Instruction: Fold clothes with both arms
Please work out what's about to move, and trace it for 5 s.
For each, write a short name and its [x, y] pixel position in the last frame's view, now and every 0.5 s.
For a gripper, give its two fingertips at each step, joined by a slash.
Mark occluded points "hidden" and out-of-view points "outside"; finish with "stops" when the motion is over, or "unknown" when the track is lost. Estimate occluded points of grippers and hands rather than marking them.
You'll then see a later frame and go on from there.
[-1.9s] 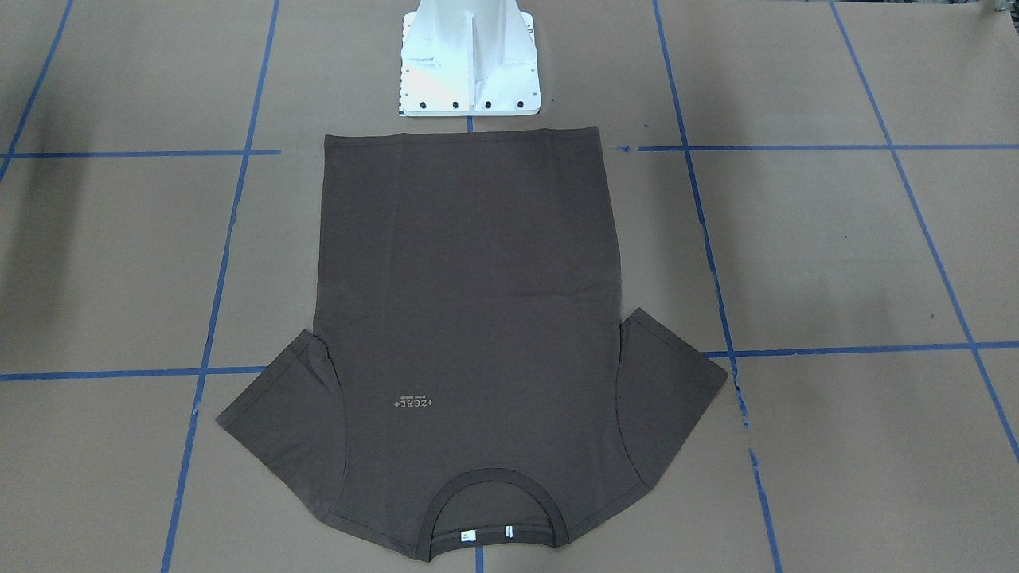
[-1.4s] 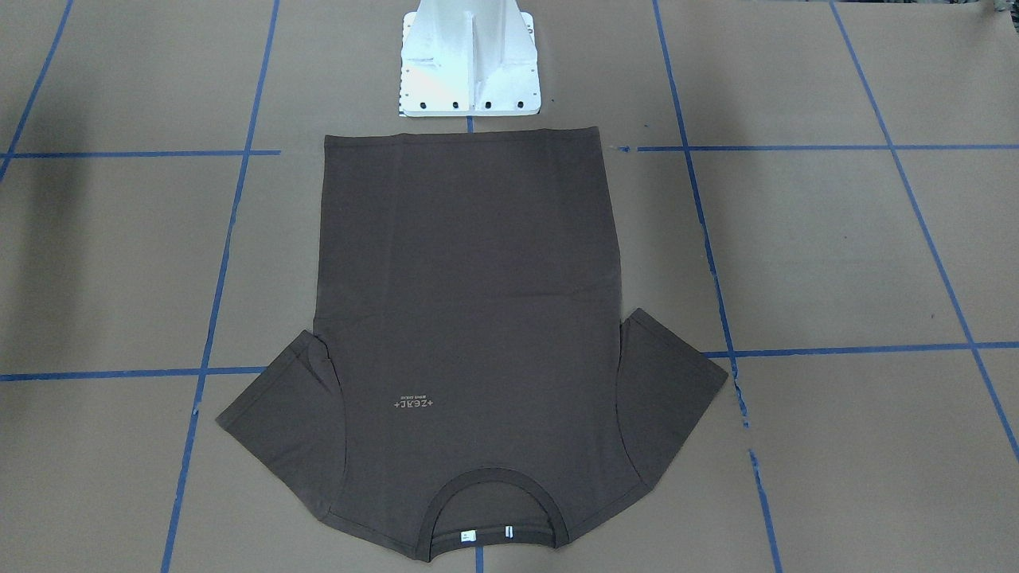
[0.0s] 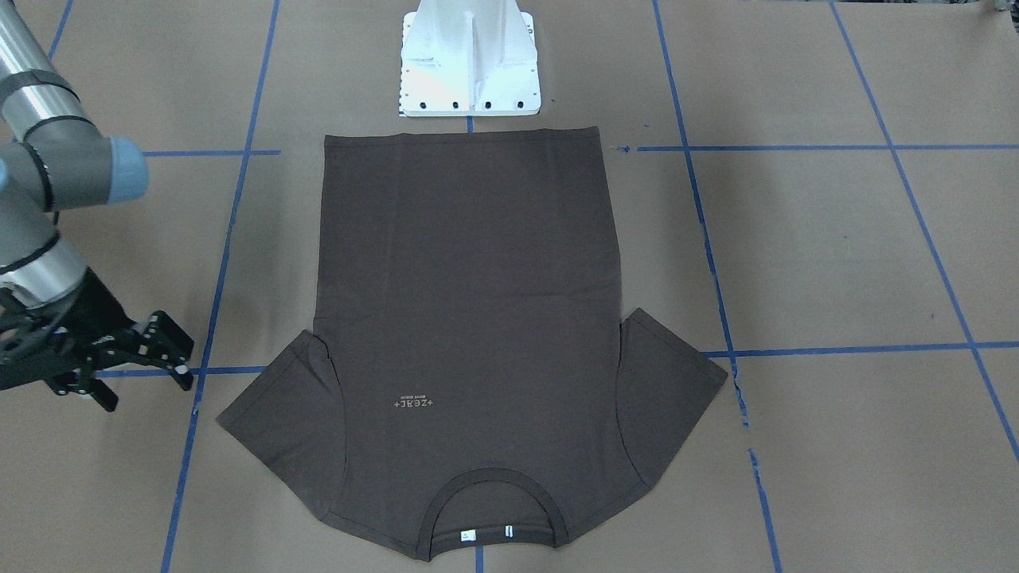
robot's right gripper: [182, 384]/[112, 404] [244, 407]/[190, 420] [246, 412]/[199, 422] [249, 412]/[203, 420] [250, 412]/[206, 420] [248, 414]/[213, 420] [240, 419]/[237, 419] [280, 416]/[278, 416] [368, 396]/[367, 396] [387, 396]/[382, 396] [392, 390]/[335, 397]

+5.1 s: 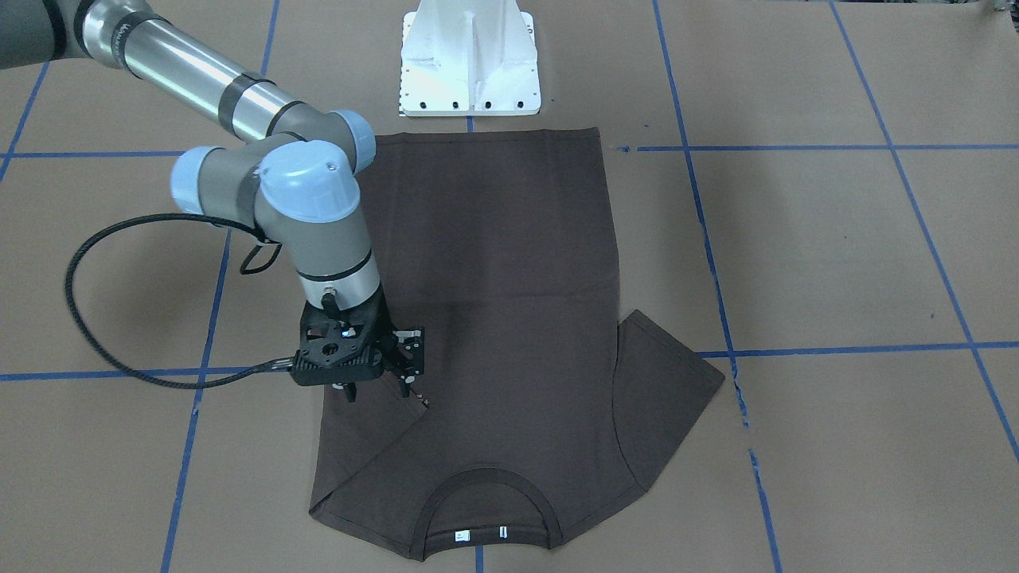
robot's left gripper: outside [958, 311]/[893, 291] [820, 361]/[786, 358] [764, 380]/[739, 381] [747, 388]/[723, 390] [731, 380]/[707, 381] [728, 379]/[706, 380] [727, 378]/[707, 380] [715, 382]/[714, 382] [682, 376]/[681, 376] [613, 371]/[612, 371]
robot's right gripper: [380, 387]/[317, 396] [275, 370]/[197, 391] [248, 361]/[169, 385] [244, 361]/[166, 385] [242, 362]/[164, 385] [239, 362]/[161, 385] [237, 362]/[159, 385] stops

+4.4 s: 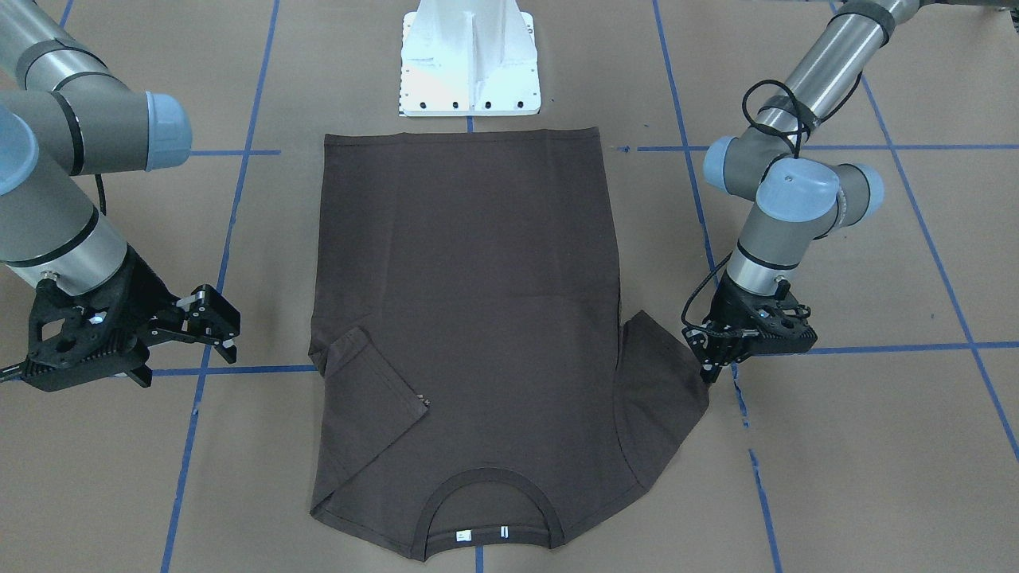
robot's left gripper: [693, 378]/[692, 378] [625, 370]/[624, 370] [586, 368]/[585, 369] [587, 363]/[561, 366] [603, 332]/[543, 331] [597, 268]/[541, 260] [592, 188]/[542, 180] [595, 133]/[559, 132] [596, 122]/[569, 123] stops
robot's right gripper: [233, 358]/[155, 380] [233, 356]/[155, 378] [235, 354]/[157, 377] [236, 354]/[158, 376] [276, 312]/[205, 329] [352, 214]/[293, 222] [370, 136]/[319, 141] [376, 110]/[329, 114] stops

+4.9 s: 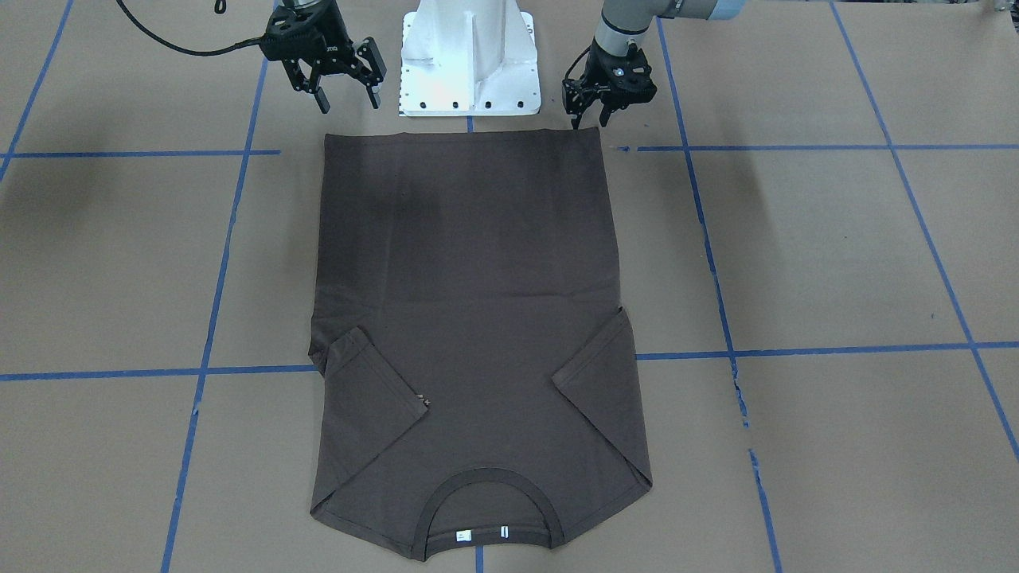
robot's left gripper: [599, 127]/[574, 129] [599, 129]/[575, 131] [600, 132]/[576, 134] [599, 133]/[578, 135] [589, 135]/[587, 135] [585, 132]/[585, 132] [583, 131]/[583, 131] [582, 130]/[582, 130] [582, 130]/[581, 130] [581, 130]/[581, 130] [579, 111]/[579, 111]
robot's right gripper: [376, 108]/[330, 113] [377, 107]/[329, 112] [377, 107]/[329, 112] [377, 107]/[329, 112] [376, 107]/[329, 112] [364, 127]/[325, 128] [354, 143]/[327, 142] [350, 141]/[323, 140] [342, 144]/[315, 142] [336, 143]/[331, 143] [332, 120]/[330, 120]

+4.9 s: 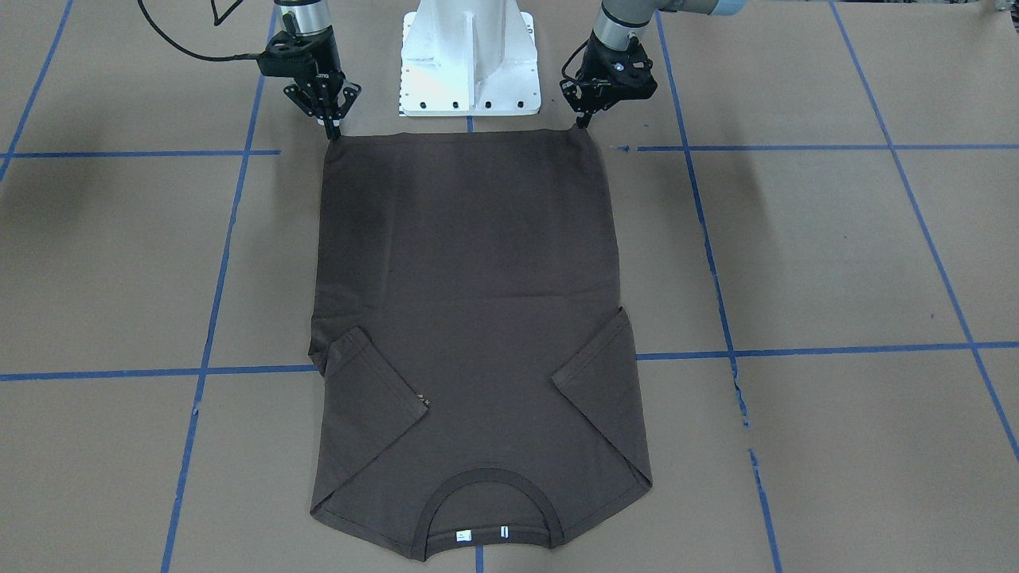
dark brown T-shirt: [474, 339] [469, 235] [472, 250] [476, 277] [480, 305] [480, 310] stops
robot's left gripper: [579, 118]/[579, 118] [596, 12]/[596, 12] [608, 19]/[608, 19] [638, 125]/[637, 125] [655, 232]/[654, 232] [642, 316]/[642, 316] [645, 354]/[645, 354] [646, 358]/[646, 358] [649, 356]/[641, 357] [674, 315]/[618, 310] [663, 242]/[610, 237]
robot's right gripper: [334, 127]/[332, 127] [305, 35]/[304, 35] [304, 44]/[303, 44] [324, 139]/[322, 139] [311, 263]/[310, 263] [326, 352]/[324, 351] [325, 379]/[323, 378] [319, 385]/[318, 385] [321, 387]/[310, 385] [328, 379]/[267, 384] [324, 372]/[259, 382]

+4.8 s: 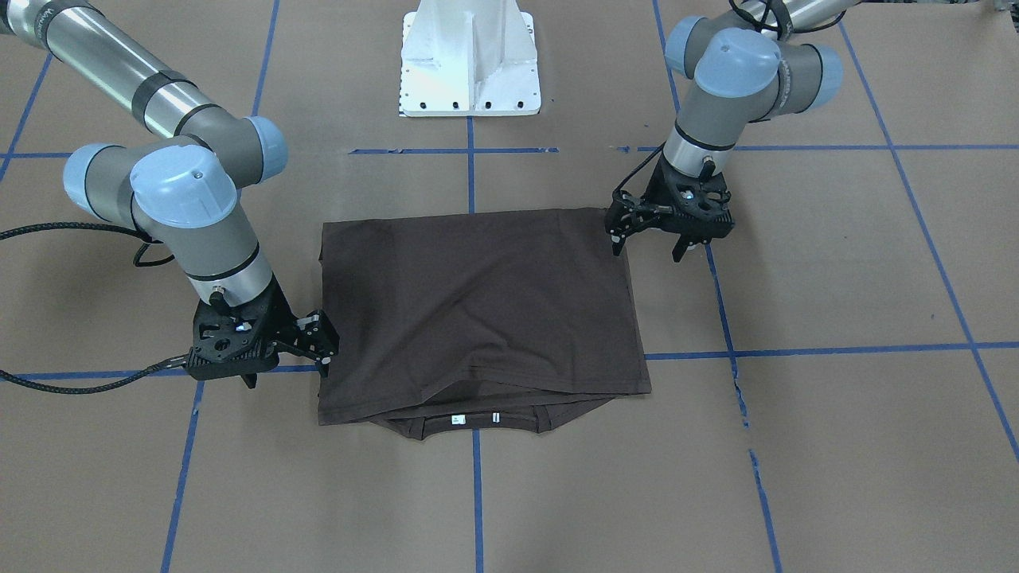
dark brown T-shirt: [479, 317] [479, 317] [479, 317] [485, 321] [506, 339] [530, 360] [559, 390] [584, 415] stops
robot's left gripper: [672, 263]/[617, 257] [638, 221]/[594, 220] [609, 213]/[592, 213] [599, 211]/[598, 211] [634, 245]/[633, 245] [713, 339]/[712, 339] [749, 462]/[748, 462] [764, 492]/[745, 491] [780, 450]/[719, 439] [786, 440]/[722, 427] [787, 438]/[722, 426]
robot's right gripper: [324, 373]/[259, 383] [325, 371]/[260, 382] [325, 371]/[260, 382] [326, 370]/[260, 381] [326, 369]/[260, 380] [326, 368]/[260, 379] [327, 365]/[261, 376] [344, 359]/[279, 369] [437, 355]/[379, 356] [467, 366]/[435, 365] [466, 369]/[438, 368]

